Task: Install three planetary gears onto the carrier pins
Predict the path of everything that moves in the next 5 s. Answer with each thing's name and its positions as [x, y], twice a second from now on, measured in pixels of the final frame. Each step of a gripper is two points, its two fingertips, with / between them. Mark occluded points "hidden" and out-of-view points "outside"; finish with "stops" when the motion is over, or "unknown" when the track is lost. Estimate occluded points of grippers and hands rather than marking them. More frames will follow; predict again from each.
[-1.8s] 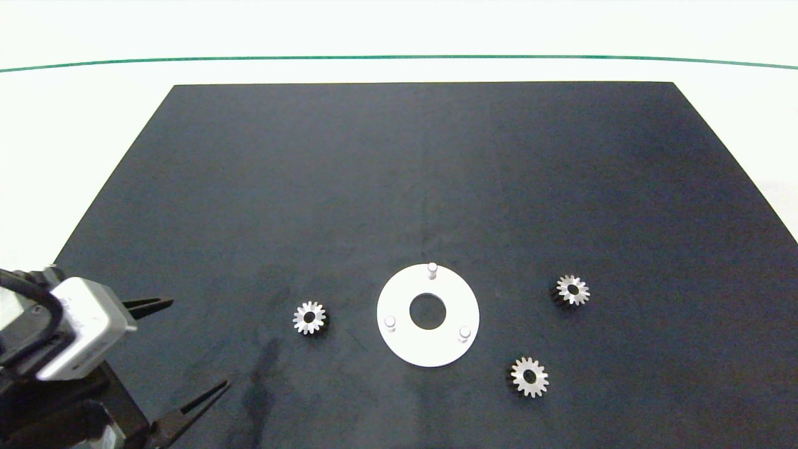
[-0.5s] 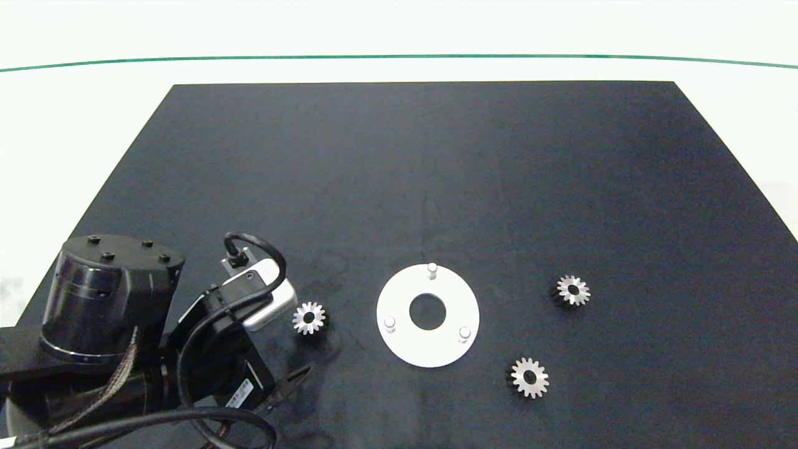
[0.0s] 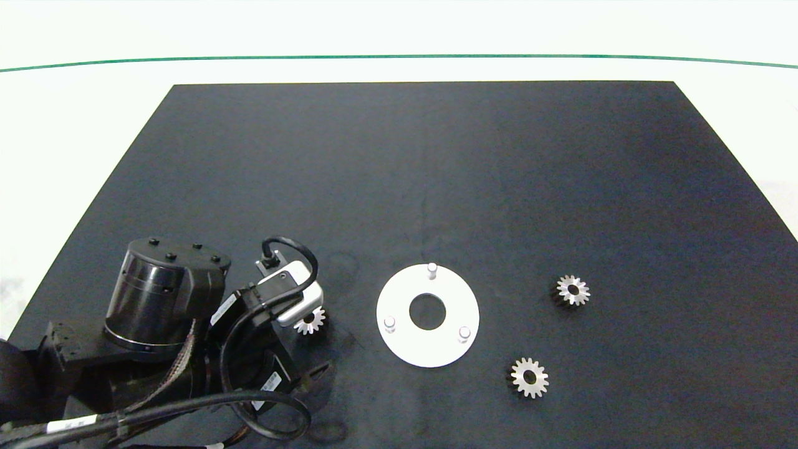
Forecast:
robot's left gripper: [287, 301]/[328, 367] [296, 295]/[337, 357] [303, 302]/[337, 355] [305, 303]/[332, 346] [306, 308]/[328, 341] [309, 311]/[324, 334] [311, 314]/[320, 328] [313, 317]/[317, 323] [311, 327]/[311, 327] [309, 331]/[309, 331] [290, 293]/[332, 364]

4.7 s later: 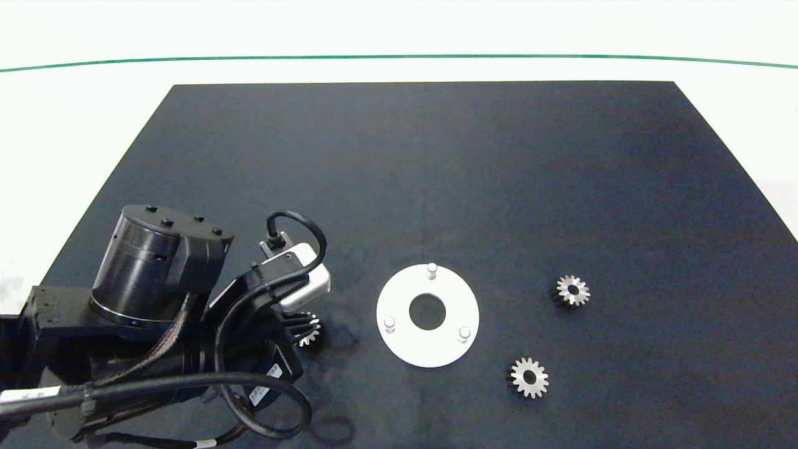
robot's left gripper: [311, 327]/[311, 327] [290, 294]/[332, 365] [289, 298]/[330, 367] [285, 301]/[324, 364] [287, 308]/[320, 362] [293, 309]/[321, 352] [296, 315]/[317, 349] [297, 320]/[311, 344] [300, 323]/[309, 338] [302, 329]/[306, 334] [305, 332]/[305, 332]

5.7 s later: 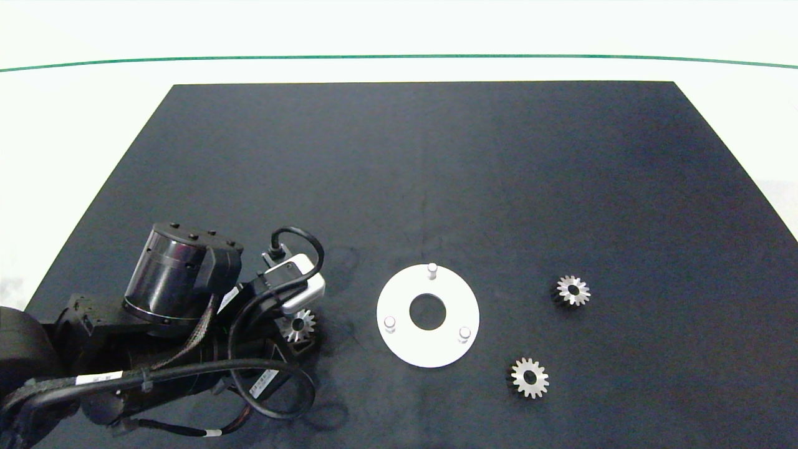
small silver gear: [298, 326] [314, 320] [331, 320] [350, 327] [375, 329] [399, 330] [398, 328] [391, 321] [392, 322] [389, 320] [385, 318]
robot's left gripper: [301, 329]/[301, 329] [310, 335]/[310, 335] [334, 324]/[334, 324] [347, 328]/[347, 328] [374, 326]/[374, 326] [400, 326]/[400, 326] [395, 329]/[395, 329] [388, 325]/[388, 325] [391, 323]/[391, 323] [387, 324]/[387, 324] [382, 321]/[382, 321]

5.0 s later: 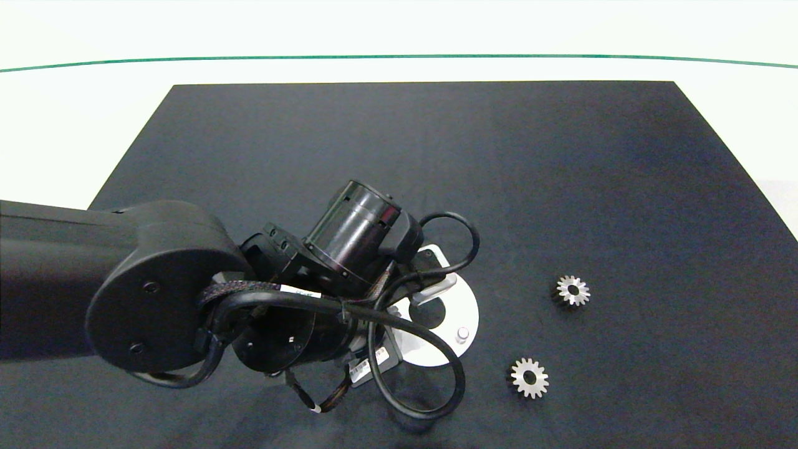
robot's left gripper: [382, 321]/[382, 321] [388, 319]/[388, 319] [387, 320]/[387, 320] [372, 285]/[405, 359] [358, 270]/[399, 341] [197, 254]/[262, 314] [84, 303]/[169, 364] [50, 305]/[142, 366] [41, 304]/[134, 365] [34, 304]/[128, 366] [31, 304]/[126, 366]
robot's right gripper: outside outside outside outside outside outside [584, 419]/[631, 349] [520, 437]/[564, 363] [506, 422]/[550, 355] [505, 402]/[542, 350] [505, 394]/[536, 352]

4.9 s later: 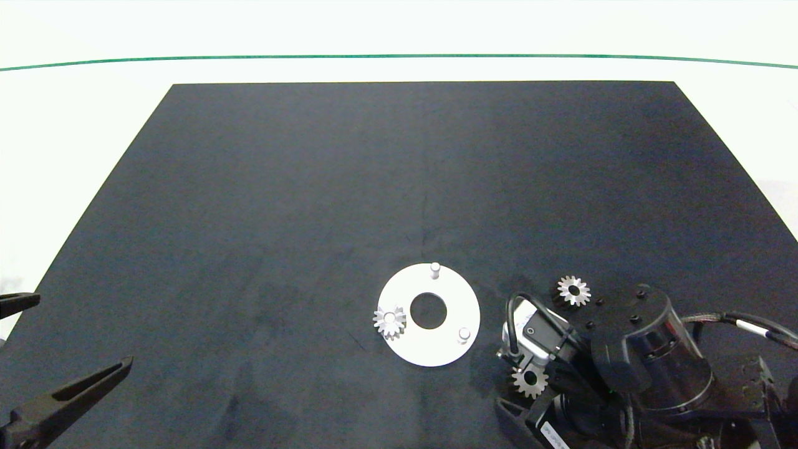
small silver gear: [529, 377] [529, 377] [527, 378] [527, 378] [527, 378] [524, 365] [512, 337] [490, 316] [473, 328] stops
robot's left gripper: [32, 304]/[127, 366] [31, 304]/[126, 366] [29, 302]/[125, 364] [33, 302]/[128, 364] [33, 302]/[128, 365] [33, 301]/[128, 363] [32, 297]/[128, 359] [28, 291]/[125, 353] [26, 291]/[123, 353] [26, 289]/[123, 351] [23, 284]/[121, 346]
robot's right gripper: [505, 395]/[537, 350] [508, 392]/[533, 357] [512, 386]/[530, 361] [518, 379]/[529, 364] [521, 374]/[526, 368] [516, 355]/[517, 353] [509, 334]/[511, 332] [484, 308]/[486, 306] [466, 322]/[468, 320] stops

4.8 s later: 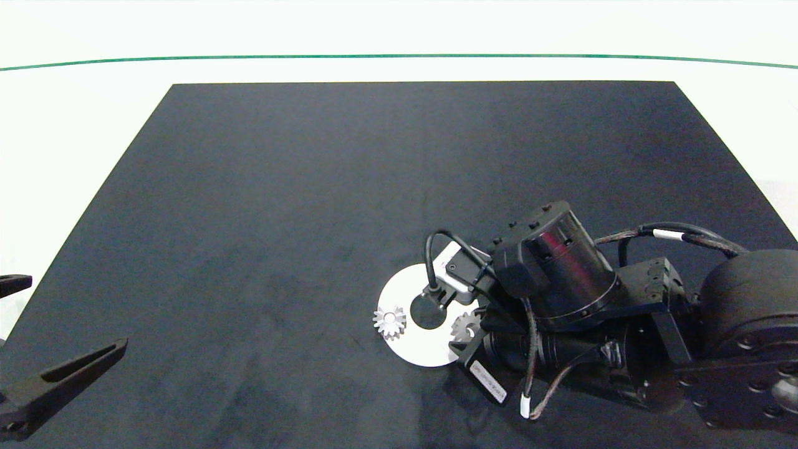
robot's right gripper: [465, 327]/[466, 324] [461, 327]/[463, 325] [462, 325]/[464, 323] [460, 326]/[462, 323] [457, 327]/[459, 325] [458, 327]/[459, 325] [458, 327]/[460, 325] [438, 359]/[483, 298] [440, 355]/[487, 295] [534, 292]/[593, 244] [607, 315]/[669, 277]

